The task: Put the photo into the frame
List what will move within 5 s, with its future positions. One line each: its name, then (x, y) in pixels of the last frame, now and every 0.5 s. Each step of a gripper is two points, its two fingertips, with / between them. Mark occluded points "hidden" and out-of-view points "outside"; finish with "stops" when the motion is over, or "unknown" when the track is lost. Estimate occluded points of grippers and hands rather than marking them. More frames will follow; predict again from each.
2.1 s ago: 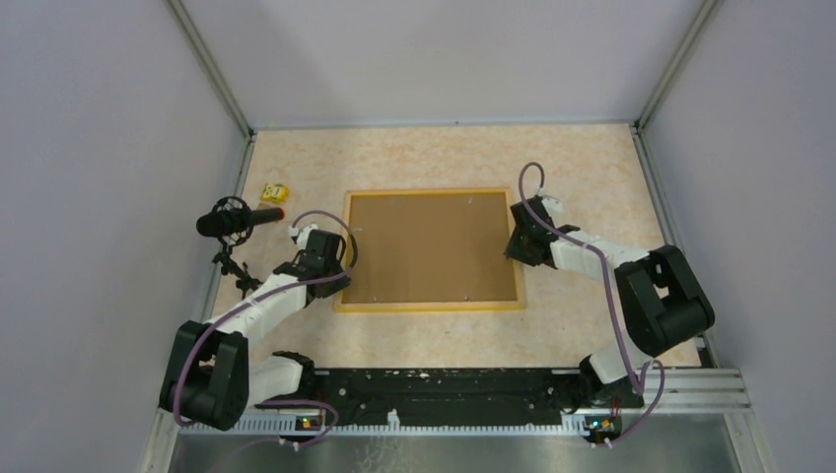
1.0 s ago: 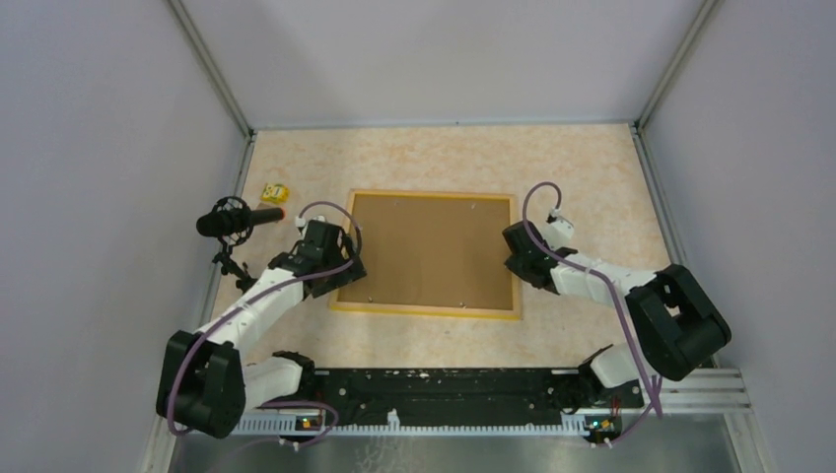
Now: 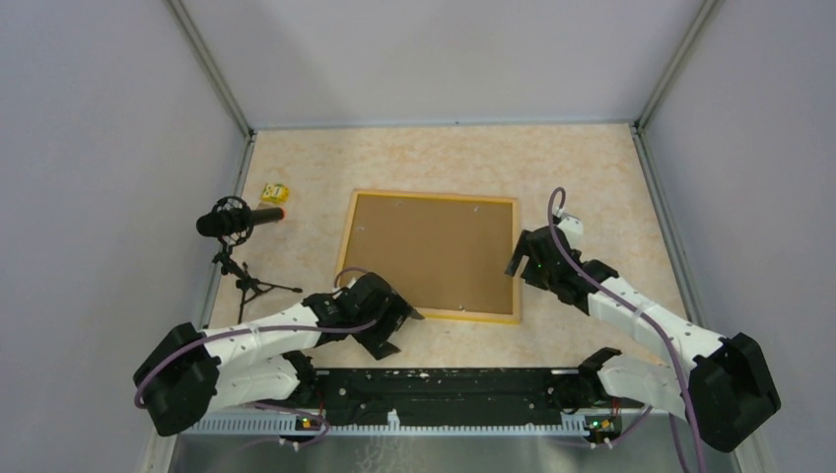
robot's left gripper: (399, 347)/(421, 318) (418, 322)/(427, 300) (413, 308)/(417, 301) (385, 294)/(393, 291) (375, 282)/(380, 282) (376, 274)/(376, 274) stops
robot's right gripper: (511, 265)/(542, 276) (513, 269)/(546, 279) (515, 265)/(550, 273) (513, 262)/(550, 269) (510, 254)/(540, 258) (512, 255)/(537, 257) (509, 255)/(534, 256) (510, 256)/(535, 257) (506, 256)/(531, 257) (505, 252)/(527, 254) (506, 245)/(521, 249)

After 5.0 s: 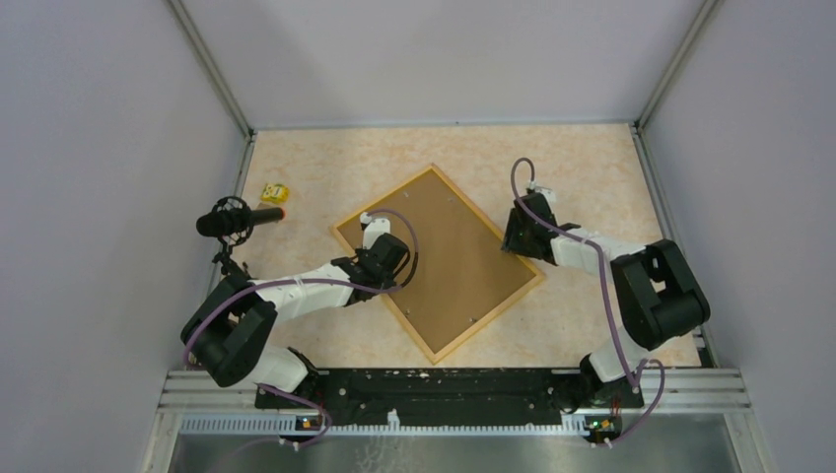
yellow wooden picture frame: (438, 263) (438, 263) (438, 263) (438, 263) (429, 260) (429, 260) (438, 264) (439, 268) (439, 268) (442, 256) (446, 238)
robot's left gripper: (378, 275)/(382, 275) (378, 275)/(382, 275) (378, 275)/(382, 275) (378, 275)/(384, 275) (377, 284)/(403, 284) (396, 295)/(421, 297) (400, 303)/(424, 304) (428, 335)/(446, 336) (462, 364)/(486, 372) (465, 345)/(493, 351) (439, 314)/(468, 314)
robot's right gripper: (506, 245)/(521, 249) (505, 246)/(521, 249) (508, 250)/(524, 253) (508, 249)/(521, 251) (494, 244)/(521, 246) (487, 237)/(506, 238) (503, 249)/(513, 252) (516, 266)/(516, 267) (517, 264)/(520, 267) (498, 255)/(517, 258) (513, 259)/(514, 259)

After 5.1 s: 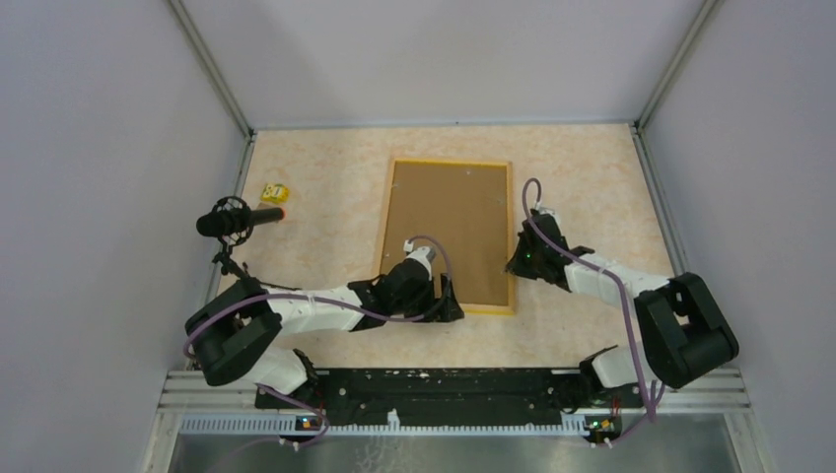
yellow wooden picture frame: (447, 235) (445, 243) (458, 246) (457, 247) (456, 247) (456, 247) (456, 247) (456, 247) (454, 247) (450, 248) (448, 253)
robot's left gripper: (434, 314)/(462, 314) (417, 320)/(435, 309) (422, 318)/(430, 309) (416, 316)/(422, 309) (416, 316)/(422, 309) (416, 316)/(422, 310) (416, 316)/(422, 309) (416, 316)/(422, 309) (416, 316)/(421, 309) (396, 309)/(403, 304) (383, 306)/(391, 302)
robot's right gripper: (510, 268)/(512, 269) (500, 285)/(502, 286) (508, 282)/(521, 284) (519, 235)/(547, 245) (512, 223)/(535, 228) (514, 222)/(533, 226) (517, 221)/(528, 224) (521, 222)/(528, 224) (522, 223)/(527, 225) (509, 231)/(540, 237) (506, 191)/(539, 191)

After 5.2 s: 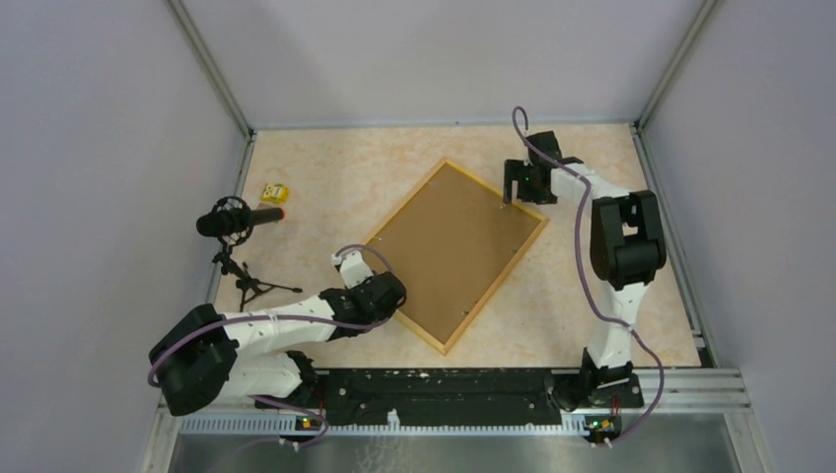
robot's left gripper: (379, 304)/(387, 300) (361, 288)/(369, 285) (363, 282)/(368, 281) stops
robot's right gripper: (505, 201)/(534, 202) (522, 229)/(533, 231) (522, 255)/(556, 262) (523, 238)/(553, 245) (523, 243)/(548, 247) (526, 245)/(543, 247) (532, 245)/(543, 247) (534, 250)/(549, 251) stops

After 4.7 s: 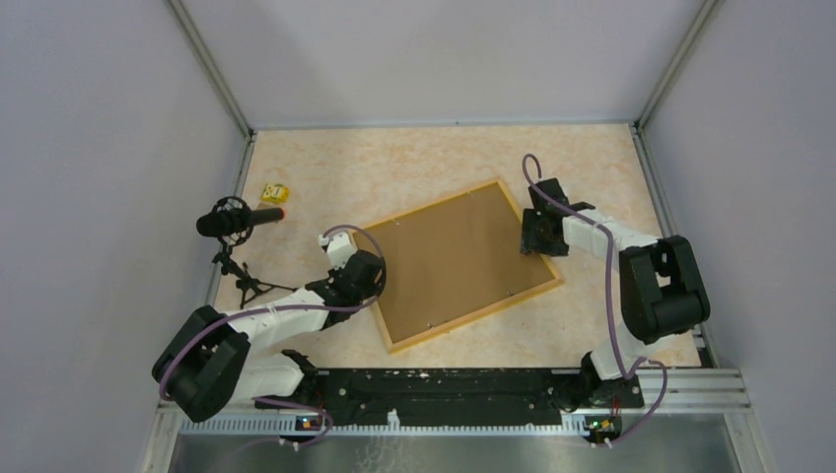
robot's left gripper: (366, 283)/(370, 281) (366, 283)/(370, 281) (366, 283)/(370, 281) (366, 283)/(370, 281) (366, 283)/(370, 281) (366, 283)/(370, 281) (365, 283)/(372, 281) (375, 298)/(401, 290) (393, 293)/(418, 294) (432, 325)/(449, 336) (450, 313)/(473, 335)
robot's right gripper: (529, 252)/(550, 254) (535, 250)/(547, 251) (538, 248)/(545, 249) (536, 248)/(547, 249) (534, 248)/(548, 249) (537, 246)/(544, 247) (516, 249)/(548, 250) (512, 259)/(549, 268) (517, 279)/(546, 299) (518, 290)/(530, 305) (524, 291)/(527, 297)

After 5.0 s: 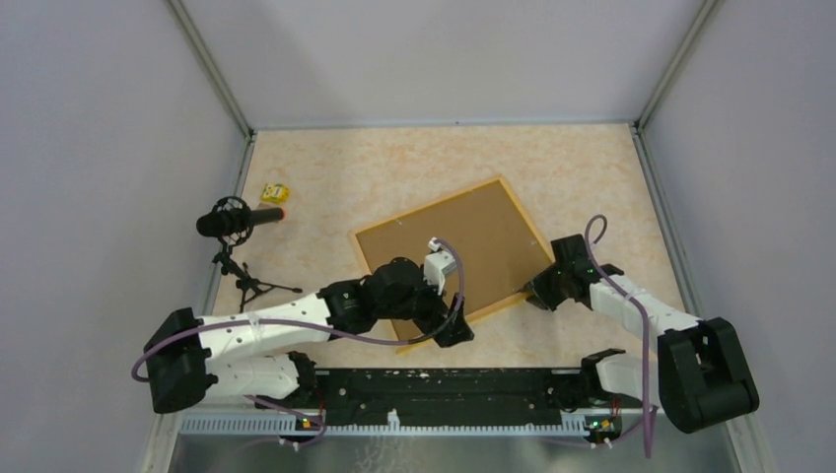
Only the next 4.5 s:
yellow wooden picture frame: (452, 263) (455, 267) (460, 258) (464, 256) (466, 251) (467, 251) (475, 240) (451, 215) (455, 223) (485, 247)
robot's left gripper: (450, 313)/(473, 335) (475, 303)/(503, 332) (478, 304)/(495, 336) (474, 295)/(484, 322) (476, 300)/(477, 309) (480, 287)/(482, 293) (494, 235)/(500, 242) (428, 169)/(436, 172) (400, 205)/(406, 203) (417, 252)/(421, 249)
robot's right gripper: (524, 291)/(528, 297) (528, 297)/(529, 298) (535, 295)/(535, 296) (536, 296)/(537, 297) (536, 287)/(537, 288) (545, 228)/(565, 252) (668, 210)/(697, 233) (647, 214)/(680, 238) (595, 217)/(630, 235) (521, 250)/(554, 262)

